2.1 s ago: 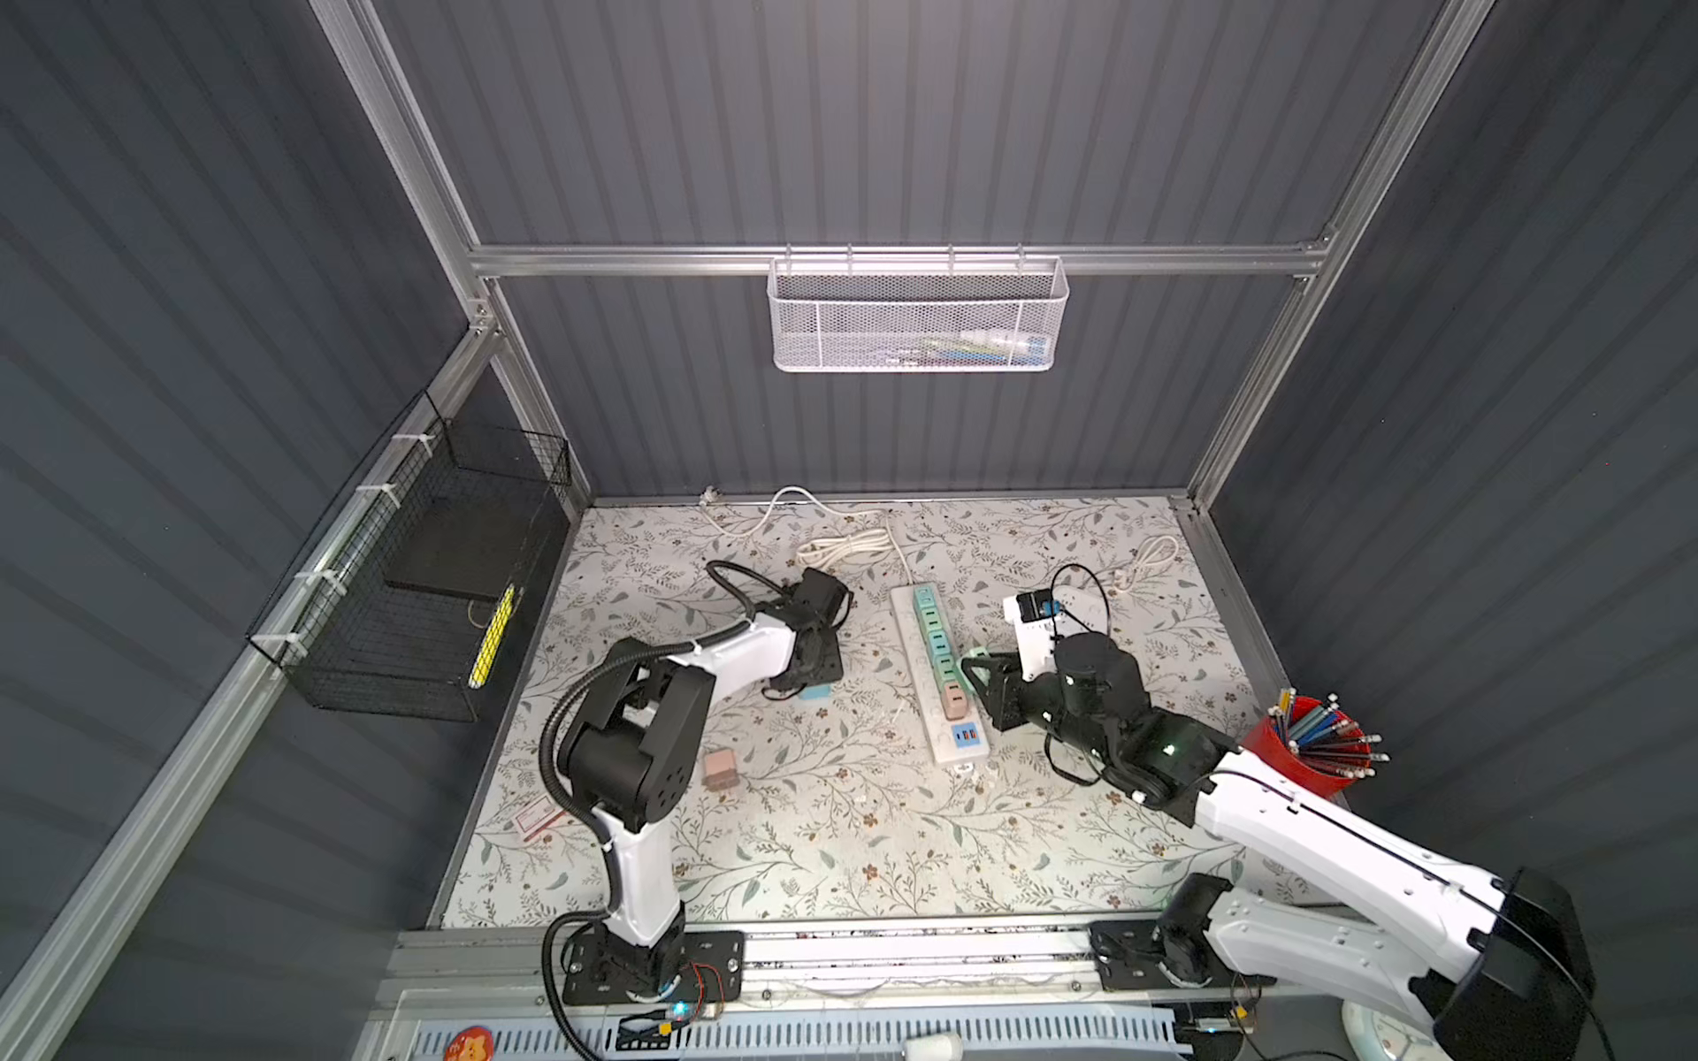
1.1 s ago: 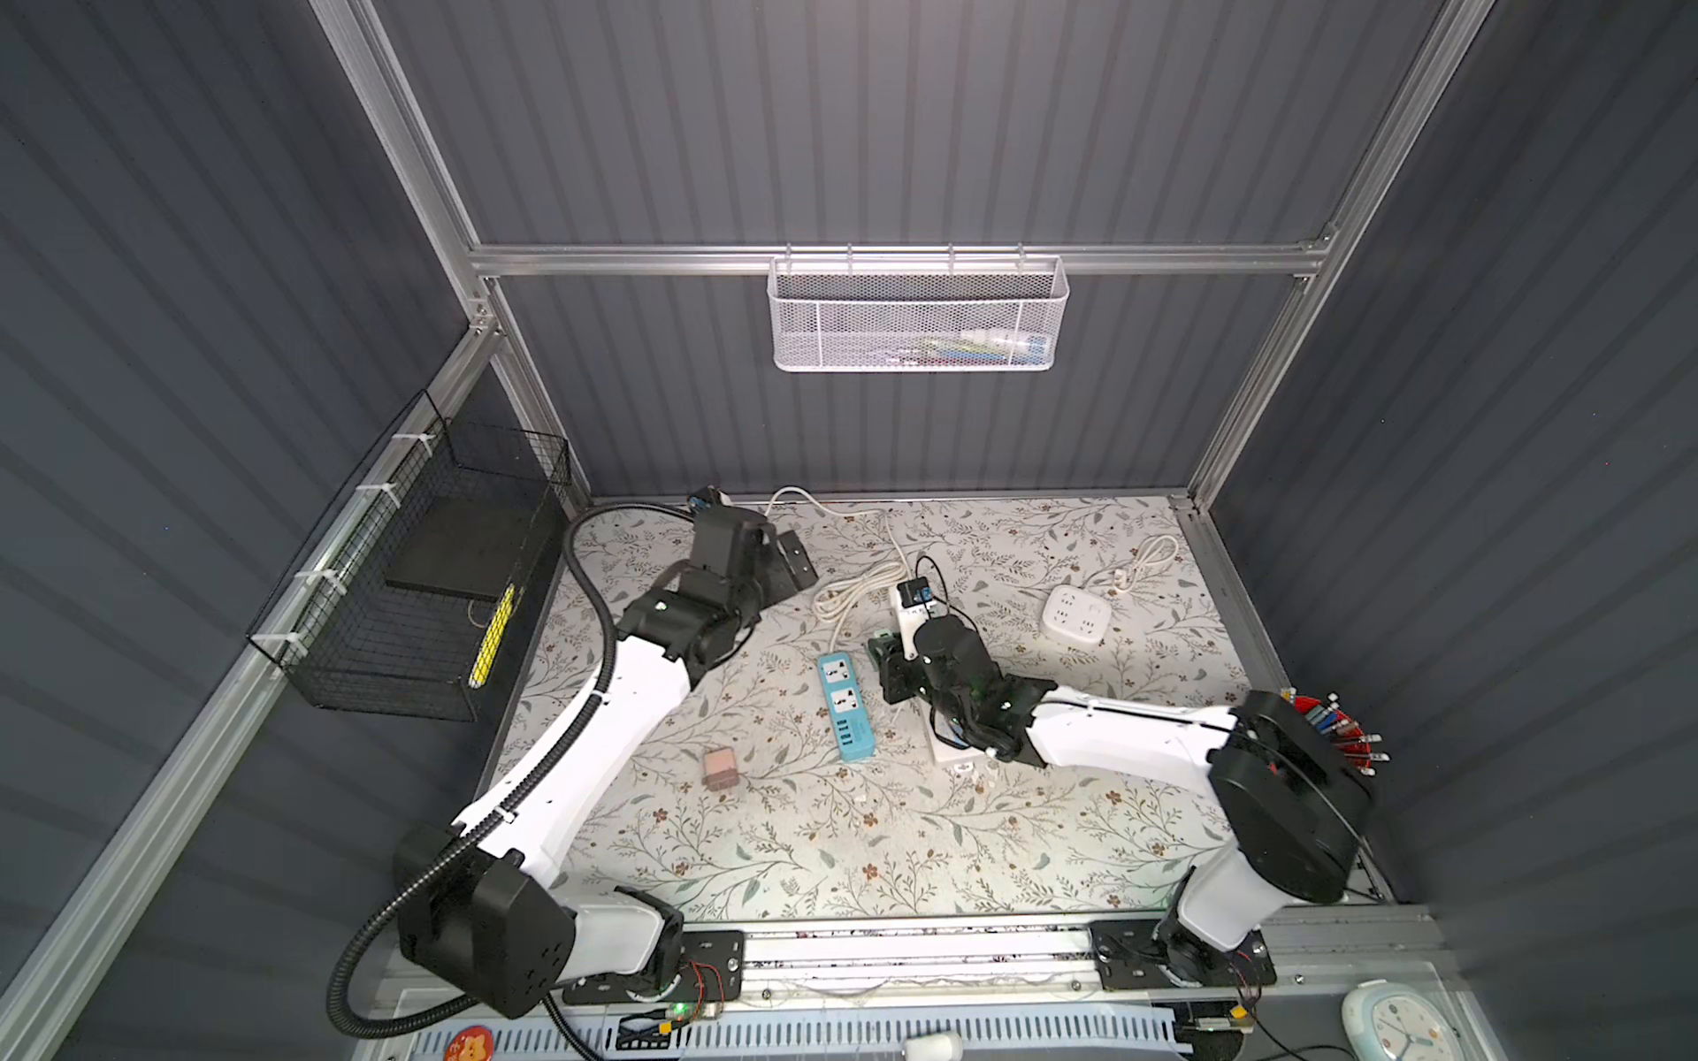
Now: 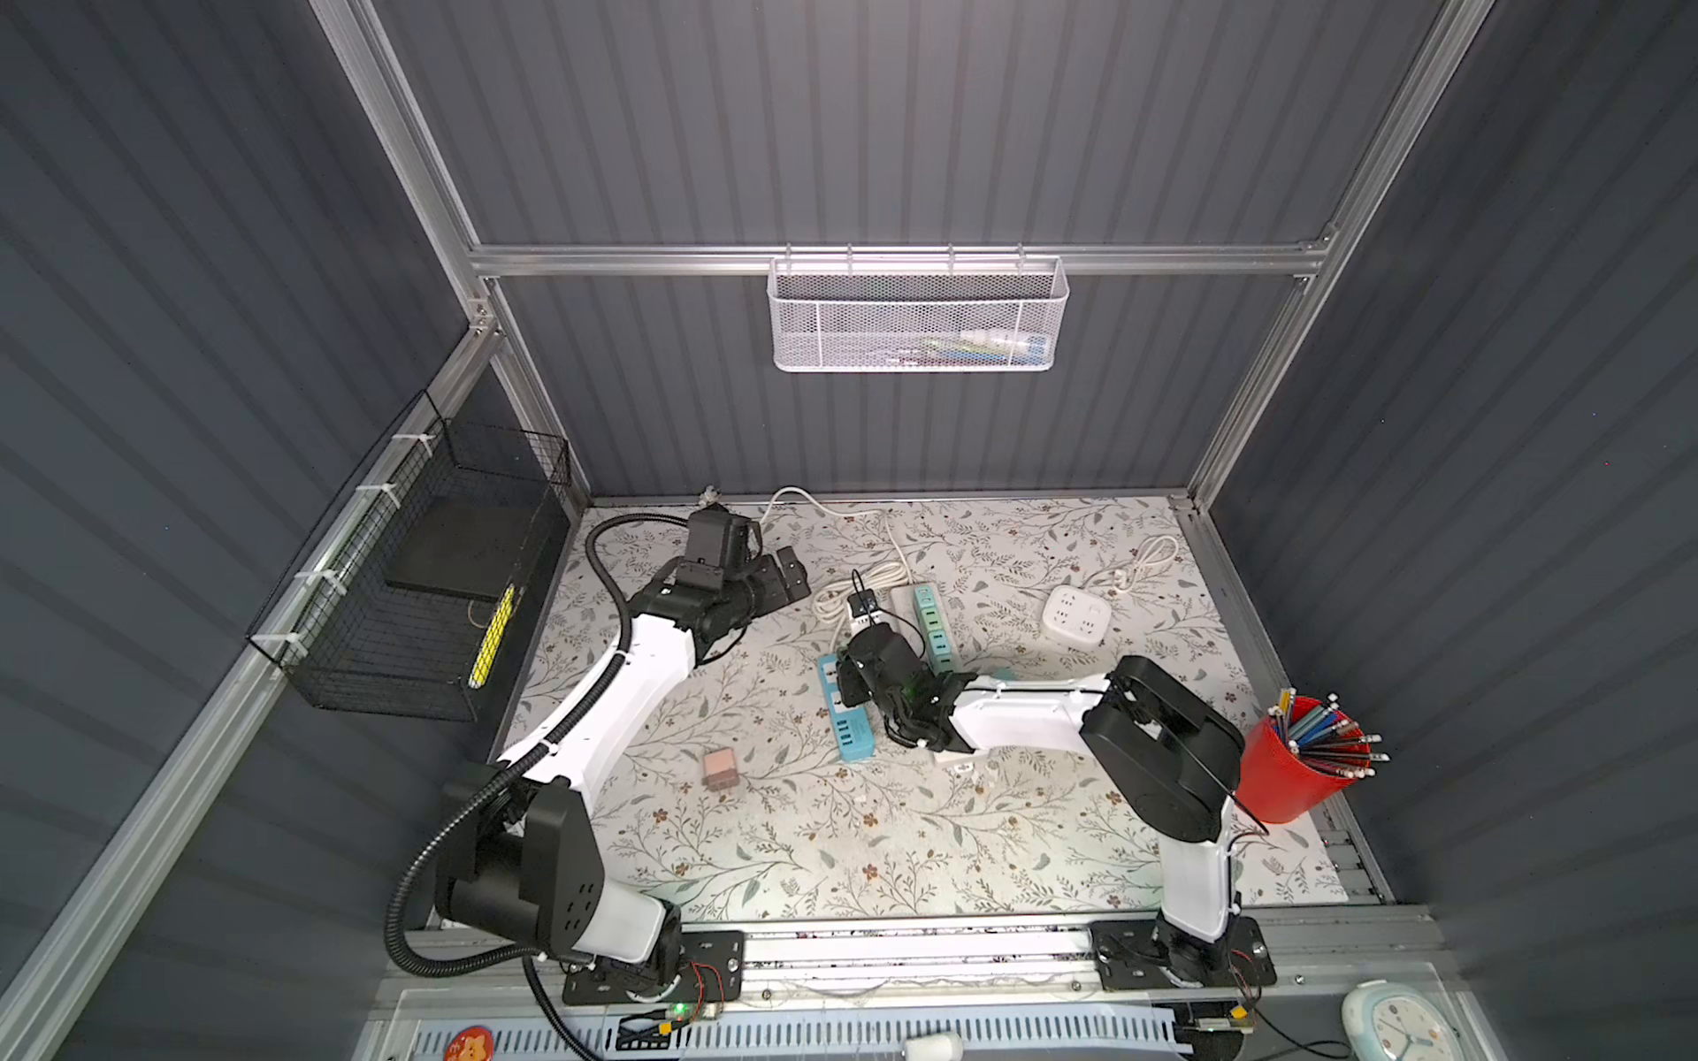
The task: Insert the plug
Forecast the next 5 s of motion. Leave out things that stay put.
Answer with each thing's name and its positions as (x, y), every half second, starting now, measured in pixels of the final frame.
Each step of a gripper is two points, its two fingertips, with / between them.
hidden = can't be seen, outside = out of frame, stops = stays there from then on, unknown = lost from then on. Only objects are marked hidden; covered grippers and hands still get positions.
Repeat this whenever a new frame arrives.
robot's right gripper: (837, 653)/(853, 647) (836, 653)/(853, 648) (834, 657)/(850, 652) (830, 656)/(846, 651) (829, 658)/(845, 653) (815, 654)/(833, 650) (801, 666)/(845, 650) (818, 635)/(863, 622) (845, 670)/(887, 658) (825, 628)/(869, 617) (831, 646)/(872, 636)

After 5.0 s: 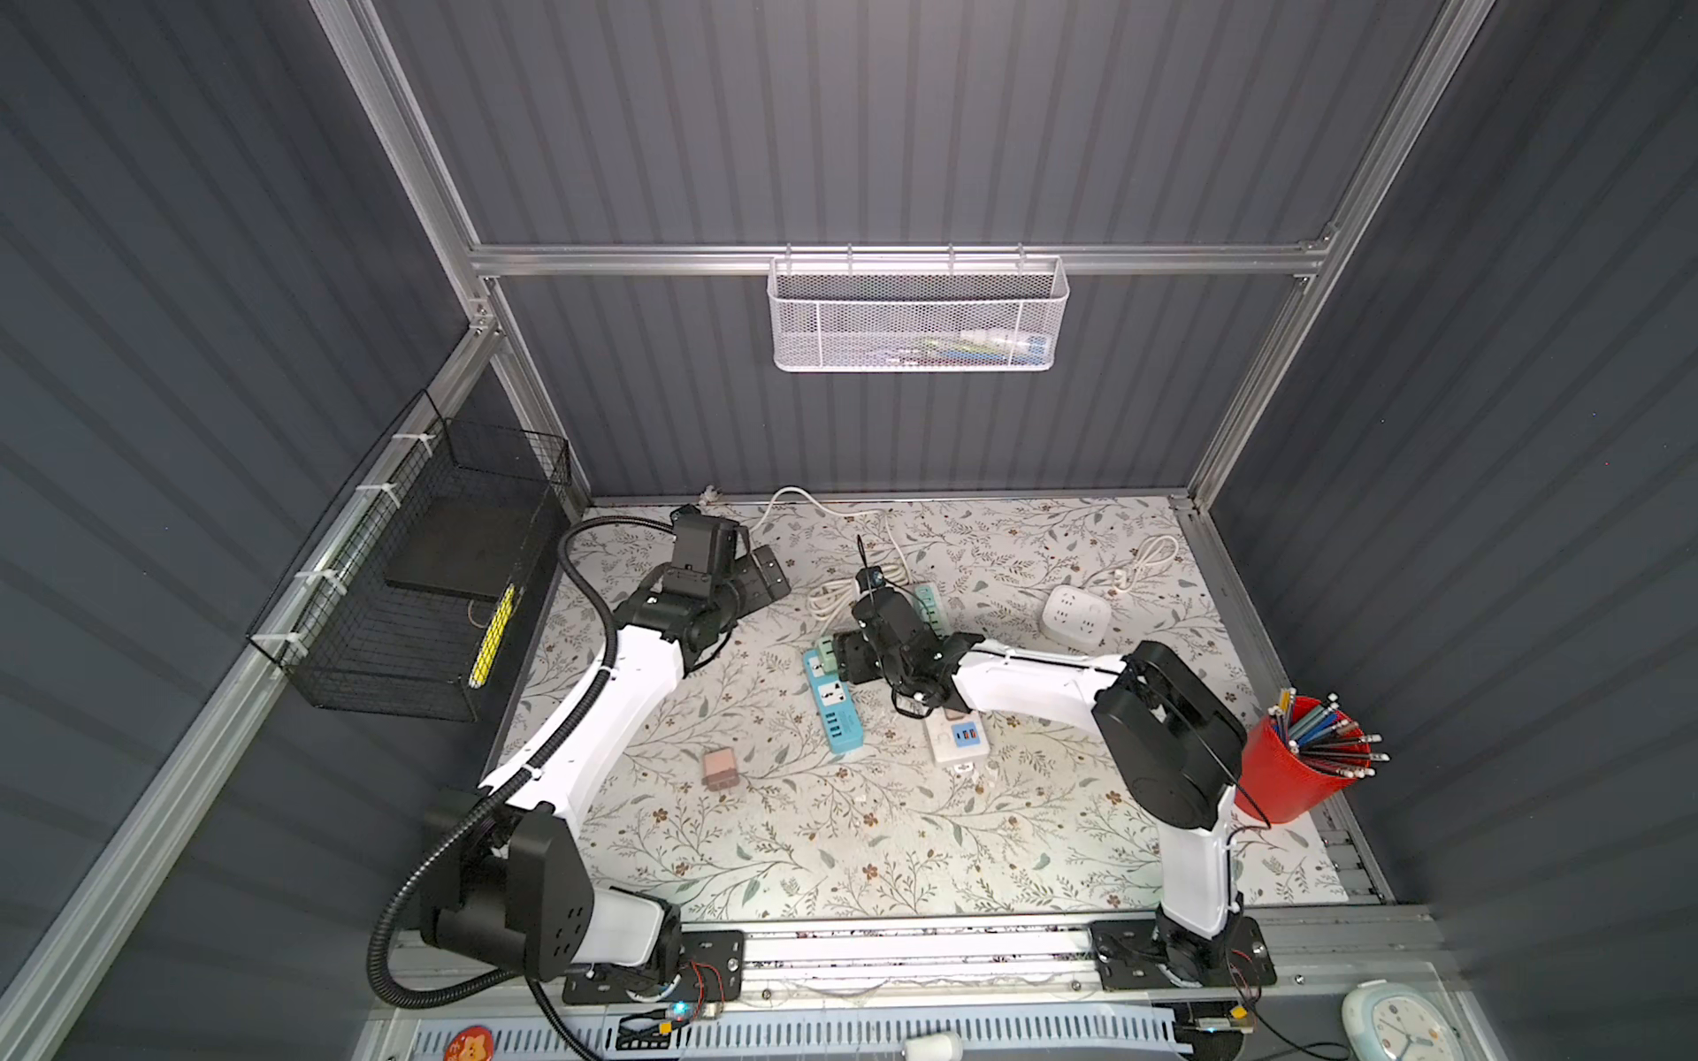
pink plug: (719, 769) (719, 769) (719, 769) hidden hidden hidden (889, 660) (909, 640) (920, 639) (925, 633) (866, 673)
robot's left gripper: (713, 598)/(773, 568) (705, 612)/(765, 580) (684, 752)/(740, 726) (702, 789)/(749, 774) (717, 780)/(745, 772) (753, 744)/(782, 742) (834, 695)/(861, 703) (894, 642)/(917, 661) (904, 647)/(926, 668) (874, 620)/(929, 663) (723, 562)/(790, 545)
robot's right gripper: (833, 647)/(874, 637) (842, 626)/(886, 614) (893, 672)/(940, 659) (906, 677)/(953, 663) (909, 674)/(956, 661) (909, 674)/(957, 662) (917, 662)/(951, 658) (923, 644)/(943, 643) (908, 638)/(922, 638) (907, 634)/(919, 633) (856, 661)/(872, 655)

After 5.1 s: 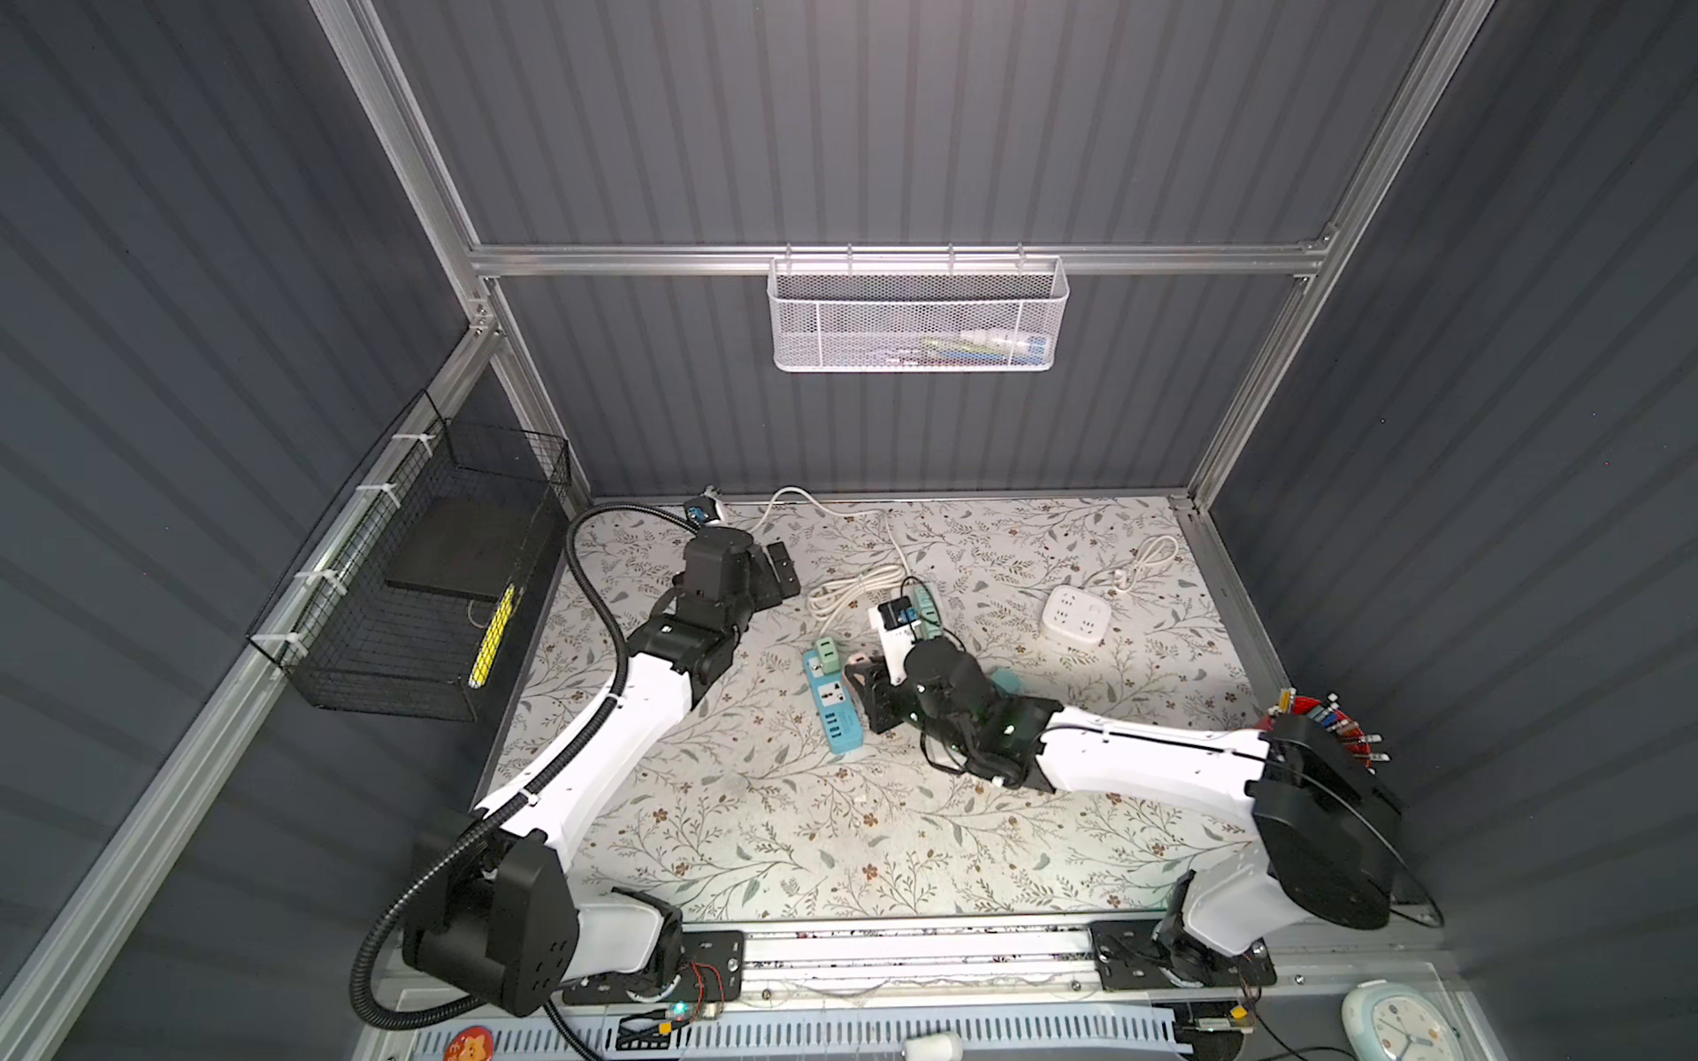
robot's right gripper: (847, 669)/(863, 662) (834, 677)/(850, 671) (829, 671)/(846, 666) (830, 673)/(847, 668) (829, 676)/(846, 671) (821, 679)/(838, 674) (819, 681)/(841, 675) (809, 661)/(856, 647) (835, 674)/(877, 662) (847, 692)/(888, 680) (837, 730)/(876, 718)

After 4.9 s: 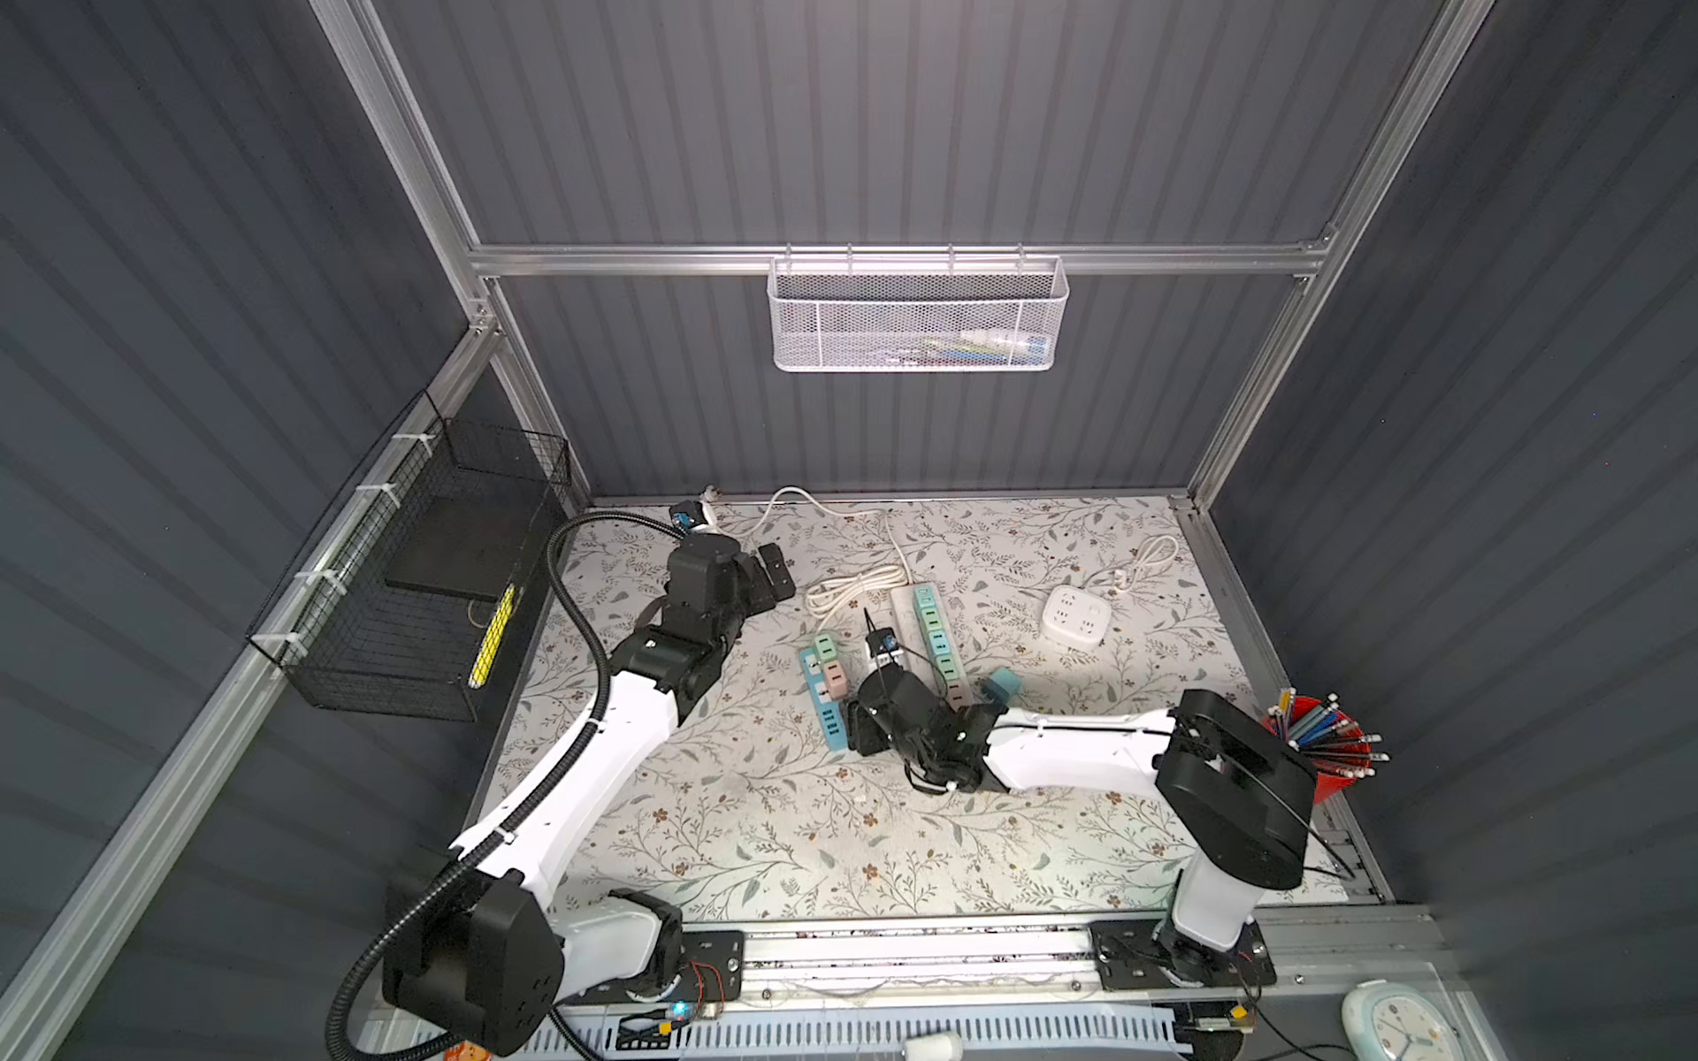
blue power strip: (828, 698) (816, 668) (809, 648) stops
white square socket: (1074, 615) (1074, 615) (1074, 615) (1074, 615) (1074, 615) (1074, 615) (1074, 616) (1072, 618) (1063, 621) (1053, 625) (1031, 617)
green plug: (823, 650) (810, 622) (804, 605) stops
pink plug: (833, 679) (821, 650) (812, 632) stops
robot's right gripper: (839, 707)/(880, 696) (840, 737)/(878, 725) (835, 679)/(873, 669) (924, 717)/(967, 711) (947, 749)/(991, 756) (917, 709)/(959, 715) (947, 659)/(1002, 666) (1048, 568)/(1106, 592) (1056, 567)/(1108, 592) (1043, 589)/(1091, 615) (1005, 608)/(1049, 637)

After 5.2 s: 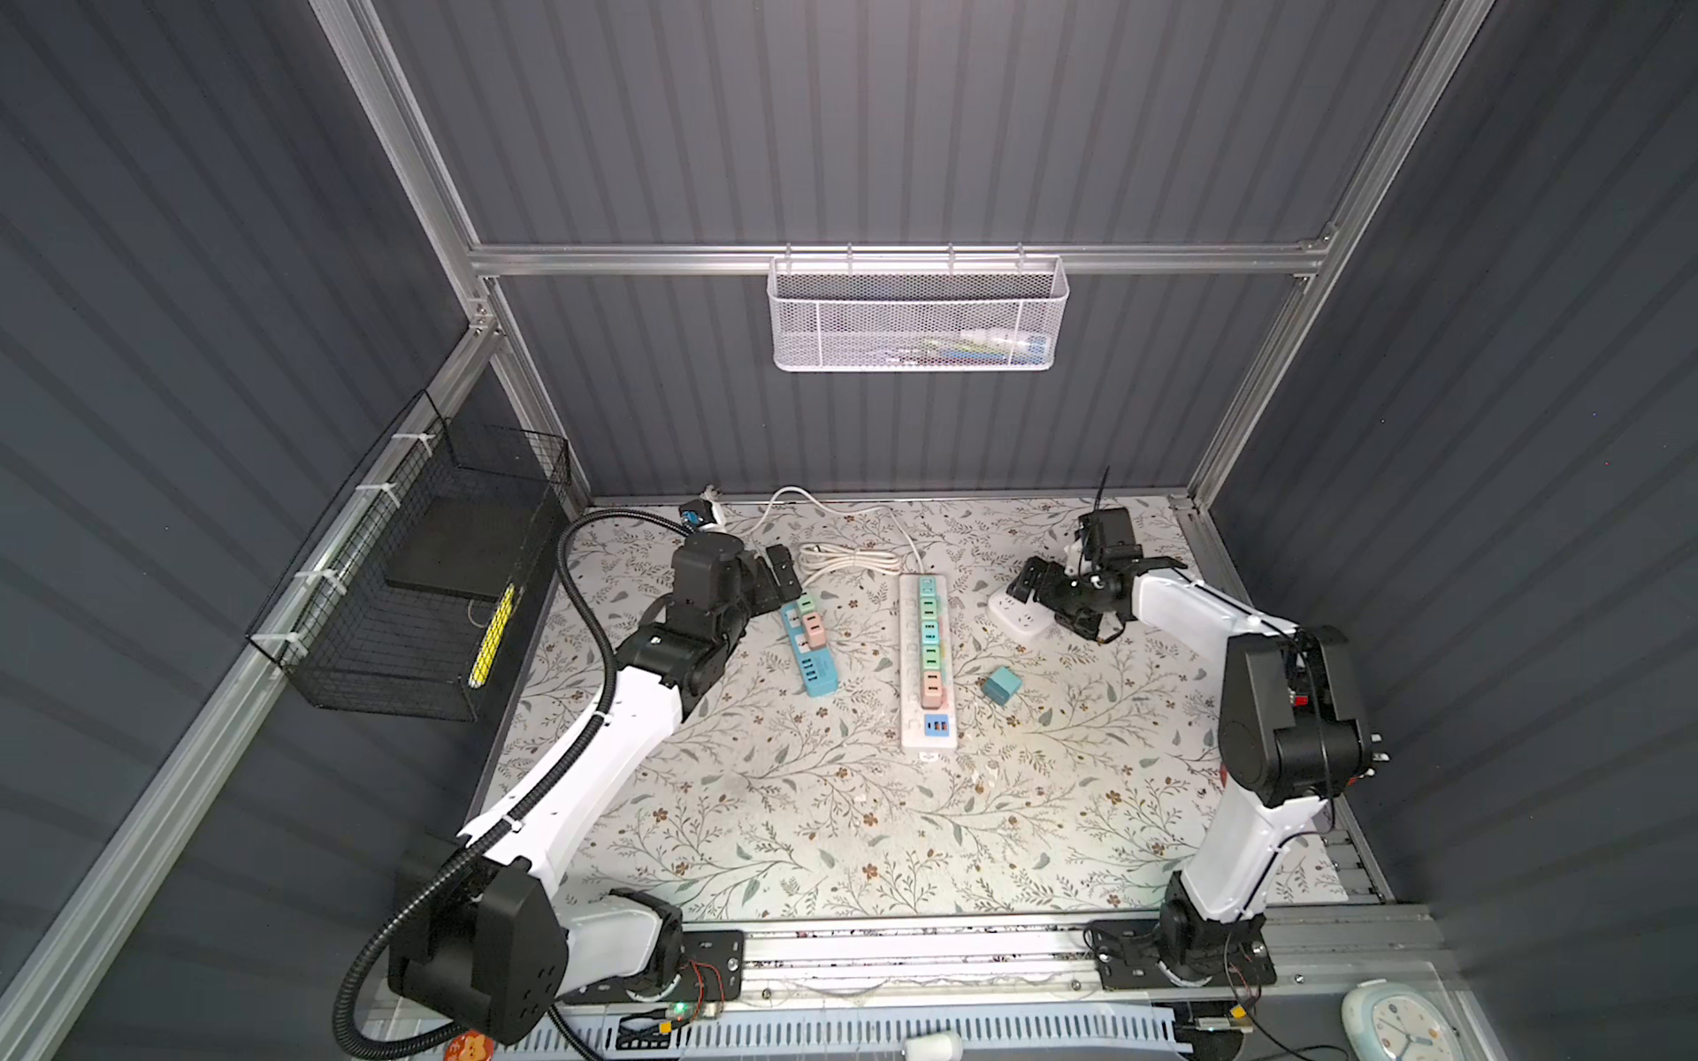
teal plug: (1000, 684) (1000, 684) (1000, 684) (1000, 684) hidden hidden hidden (1022, 668) (1024, 666) (1022, 663) (1016, 626)
robot's left gripper: (722, 574)/(787, 553) (728, 577)/(792, 557) (766, 576)/(827, 570) (970, 623)/(1006, 646) (984, 674)/(1015, 700) (987, 678)/(1011, 699) (981, 691)/(1001, 709) (1010, 662)/(1029, 685) (1011, 661)/(1029, 685) (1002, 645)/(1031, 684) (921, 572)/(984, 621)
robot's right gripper: (1007, 592)/(1054, 619) (1007, 585)/(1056, 604) (998, 595)/(1043, 618) (1083, 649)/(1117, 672) (1116, 645)/(1151, 673) (1111, 644)/(1146, 672) (1102, 645)/(1131, 667) (1036, 649)/(1060, 658) (1011, 661)/(1026, 665) (1006, 655)/(1016, 657) (1017, 609)/(1031, 609)

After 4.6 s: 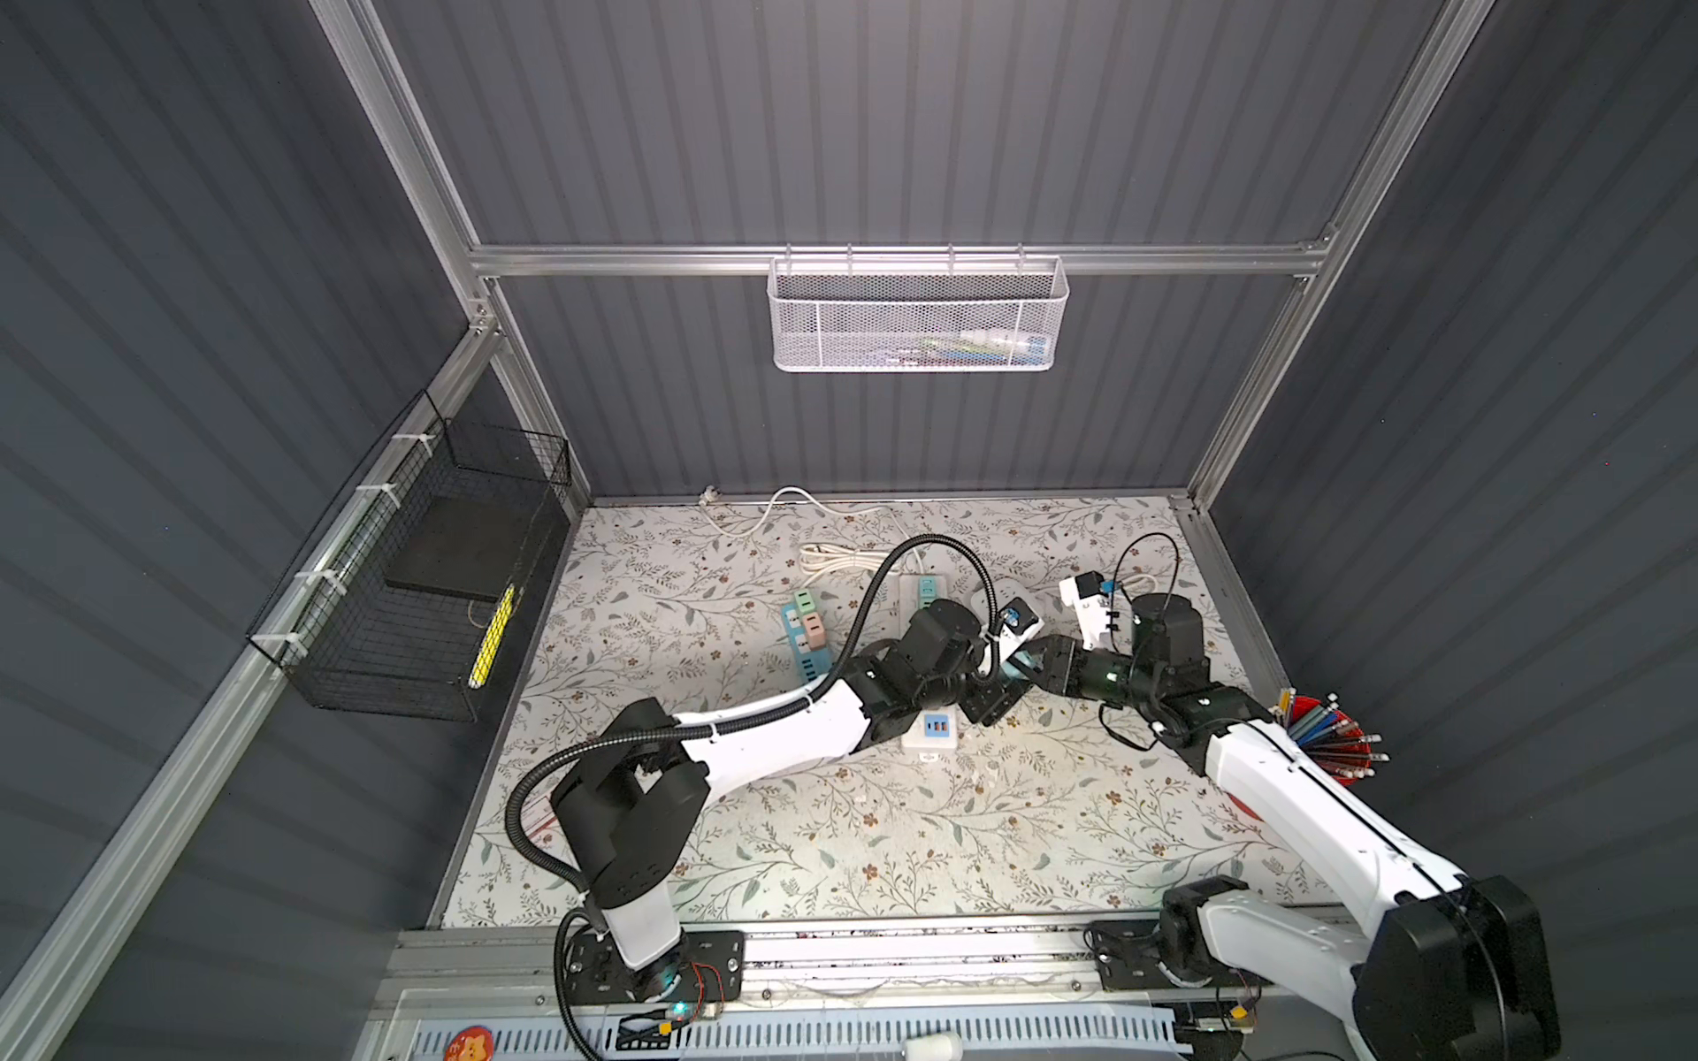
white square socket: (1006, 610) (1006, 610) (1006, 610) (1006, 610) (1003, 613) (987, 668) (995, 713) stops
teal plug: (1022, 663) (1015, 621) (1011, 580) (1045, 561) (1048, 581) (1027, 639) (1048, 700) (1019, 716) (1008, 720) stops
robot's left gripper: (999, 641)/(1032, 684) (910, 568)/(974, 615) (852, 572)/(918, 606) stops
robot's right gripper: (1006, 654)/(1016, 656) (1017, 607)/(1031, 607) (1000, 575)/(1015, 572) (1039, 525)/(1054, 526) (1041, 572)/(1055, 576) (1023, 628)/(1038, 633) (1046, 682)/(1062, 690) (1005, 715)/(1022, 714) (997, 709)/(1014, 706) (990, 716)/(1008, 713) (980, 711)/(997, 707)

